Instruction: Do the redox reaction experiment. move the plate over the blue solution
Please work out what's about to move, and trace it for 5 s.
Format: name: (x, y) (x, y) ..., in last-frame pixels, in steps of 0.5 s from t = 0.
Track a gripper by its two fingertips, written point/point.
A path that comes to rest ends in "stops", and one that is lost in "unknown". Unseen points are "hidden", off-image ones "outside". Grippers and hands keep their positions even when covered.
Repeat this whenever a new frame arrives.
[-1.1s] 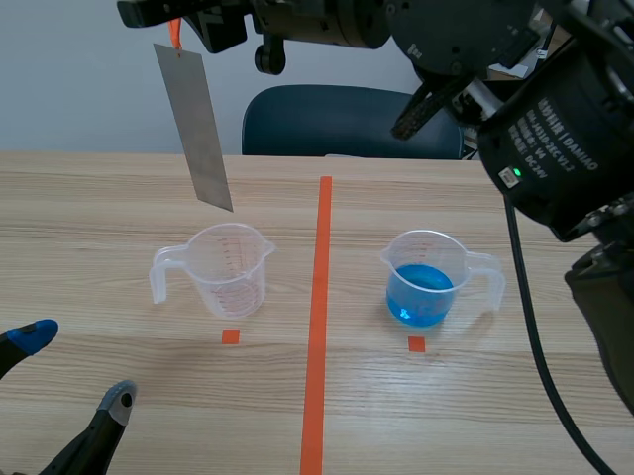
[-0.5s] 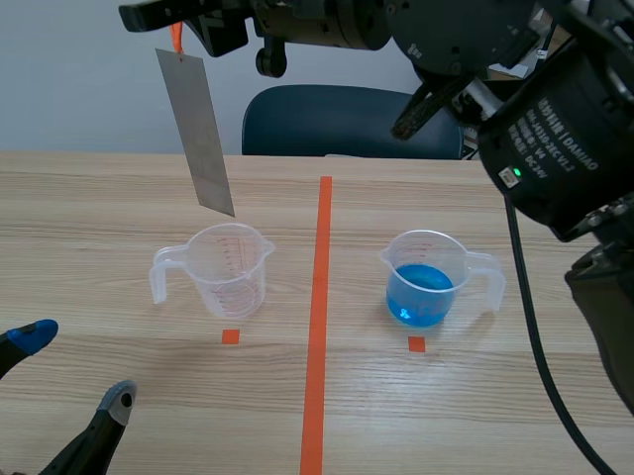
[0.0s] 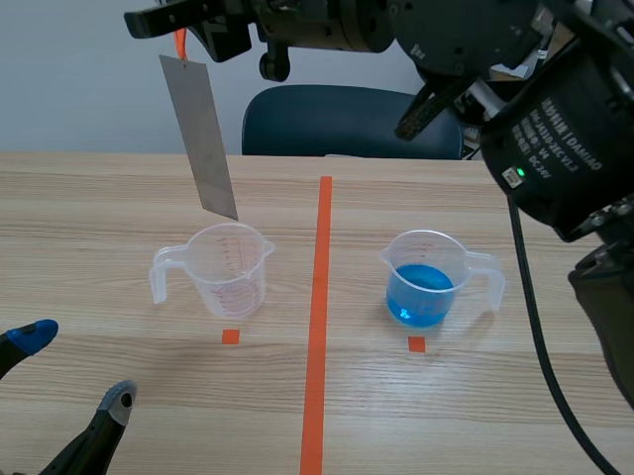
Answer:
metal plate with orange loop: (202, 138) (282, 128) (367, 122) (420, 127) (465, 135) (484, 141) (467, 143) (450, 146) (446, 148) stops
robot's left gripper: (54, 334)/(121, 386) (55, 335)/(120, 387) (61, 296)/(102, 362) (63, 248)/(69, 281) (143, 253)/(143, 253) (210, 197)/(210, 197) (325, 212)/(325, 212) (345, 206)/(345, 206) (378, 210)/(378, 210) (383, 212)/(383, 212) (387, 213)/(387, 213)

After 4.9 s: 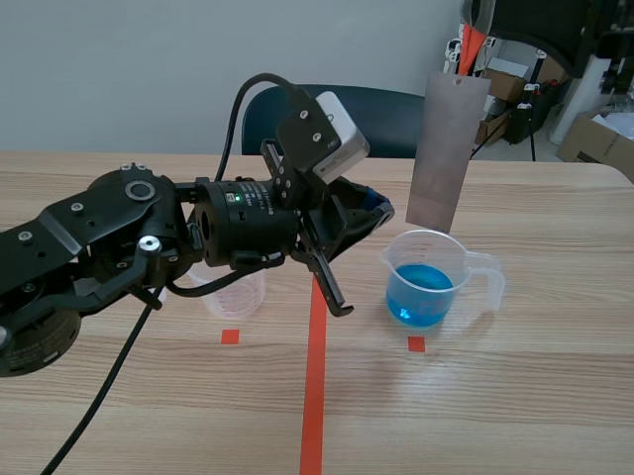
robot's left gripper: (387, 213)/(387, 213) (386, 215)/(386, 215) (359, 226)/(359, 226) (350, 256)/(350, 256) stops

